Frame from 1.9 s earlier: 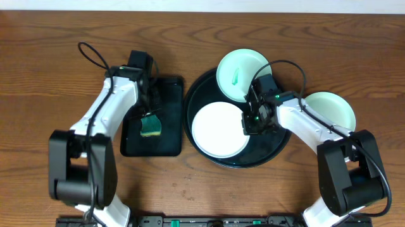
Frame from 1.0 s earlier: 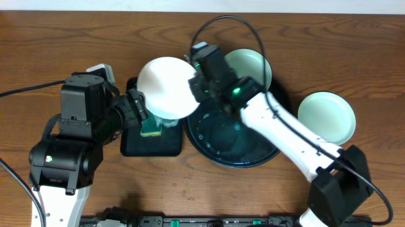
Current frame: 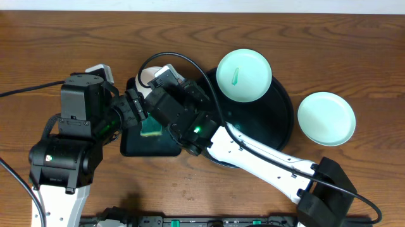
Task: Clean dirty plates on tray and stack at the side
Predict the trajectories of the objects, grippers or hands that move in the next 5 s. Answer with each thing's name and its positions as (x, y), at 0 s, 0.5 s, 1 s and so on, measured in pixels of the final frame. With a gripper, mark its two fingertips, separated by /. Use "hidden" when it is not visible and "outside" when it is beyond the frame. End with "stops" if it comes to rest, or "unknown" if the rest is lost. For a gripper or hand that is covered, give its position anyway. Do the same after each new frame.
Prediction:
white plate: (161, 88) (162, 86) (165, 85) (175, 90) (170, 95) (166, 82) (171, 76) (175, 76) (234, 79) (295, 86) (311, 102)
robot's right gripper: (187, 82)/(187, 82) (188, 81)/(188, 81) (190, 77)/(190, 77) (200, 84)/(200, 84) (197, 85)/(197, 85) (195, 76)/(195, 76) (196, 74)/(196, 74) (198, 73)/(198, 73) (240, 71)/(240, 71) (335, 105)/(335, 105) (347, 137)/(349, 139)

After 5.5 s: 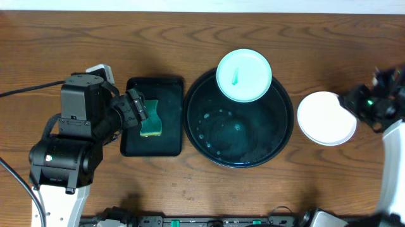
mint green plate: (244, 75) (244, 75) (243, 76) (241, 84) (237, 90) (235, 92) (232, 95) (237, 113) (236, 124) stops
robot's left gripper: (113, 105)/(141, 96) (113, 105)/(141, 96) (113, 105)/(141, 96) (113, 105)/(141, 96) (113, 105)/(141, 96) (113, 105)/(141, 96) (113, 105)/(141, 96) (116, 108)/(144, 99) (124, 123)/(145, 115) (139, 122)/(154, 118) (149, 124)/(151, 123)
robot's right gripper: (337, 93)/(345, 100) (271, 67)/(285, 67) (268, 81)/(269, 81) (269, 81)/(269, 81) (266, 115)/(266, 115) (255, 81)/(267, 81) (257, 96)/(257, 96) (264, 109)/(264, 109) (261, 120)/(266, 120) (264, 111)/(271, 111) (264, 113)/(271, 113)

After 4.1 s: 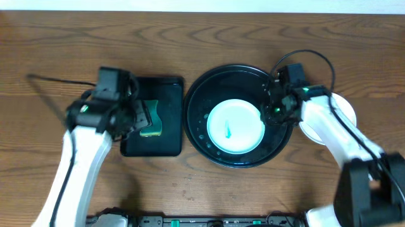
green and yellow sponge: (150, 119) (148, 116) (146, 113) (145, 111) (154, 110) (198, 103) (223, 119) (229, 121) (233, 117) (231, 118) (229, 118)
robot's left gripper: (125, 123)/(146, 116) (144, 123)/(154, 121) (147, 124)/(149, 124) (139, 111)/(141, 110) (149, 113)/(151, 112) (199, 103)/(201, 103) (225, 130)/(227, 130) (218, 125)/(219, 125) (243, 125)/(244, 125) (210, 116)/(212, 116) (224, 120)/(225, 120)
robot's right gripper: (262, 117)/(268, 116) (264, 112)/(271, 111) (265, 113)/(270, 113) (270, 117)/(277, 118) (260, 117)/(267, 117) (261, 121)/(261, 121) (260, 123)/(260, 123) stops

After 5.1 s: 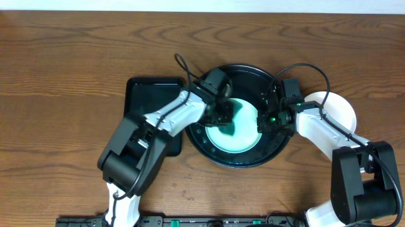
mint green plate: (234, 125) (233, 125) (232, 125) (232, 125) (232, 125) (232, 125) (233, 109) (190, 98) (153, 88) stops
green and yellow sponge: (228, 118) (224, 125) (218, 127) (184, 115) (143, 103) (149, 125) stops
robot's left gripper: (230, 124)/(231, 124) (225, 140)/(227, 140) (206, 127)/(208, 127) (192, 108)/(194, 108) (135, 106)/(137, 105) (138, 121)/(151, 118) (121, 110)/(147, 103) (116, 110)/(144, 102) stops
robot's right gripper: (260, 125)/(260, 125) (260, 125)/(260, 125) (259, 126)/(259, 126) (259, 124)/(259, 124) (259, 125)/(259, 125) (259, 125)/(259, 125) (261, 107)/(261, 107) (222, 82)/(222, 82) (184, 79)/(184, 79) stops

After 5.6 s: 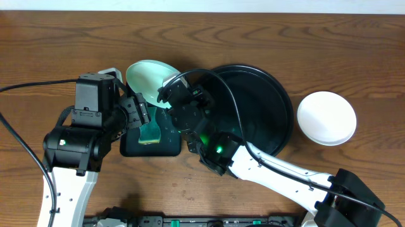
mint green plate: (155, 84) (156, 84) (195, 65) (289, 80) (340, 119) (327, 117) stops
robot's right gripper: (184, 78)/(184, 78) (185, 77)/(185, 77) (226, 67)/(226, 67) (323, 101)/(323, 101) (362, 139)/(362, 140) (338, 104)/(347, 115) (287, 116)/(310, 113) (280, 132)/(309, 113) (279, 154)/(314, 135) (270, 146)/(300, 129) (270, 142)/(302, 125)

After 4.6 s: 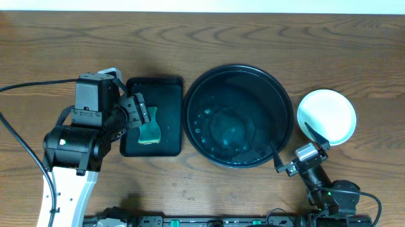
robot's left gripper: (116, 109)/(144, 102) (116, 109)/(144, 102) (116, 110)/(144, 102) (87, 131)/(116, 122) (102, 123)/(131, 122) (110, 124)/(137, 125) (114, 129)/(140, 129) stops

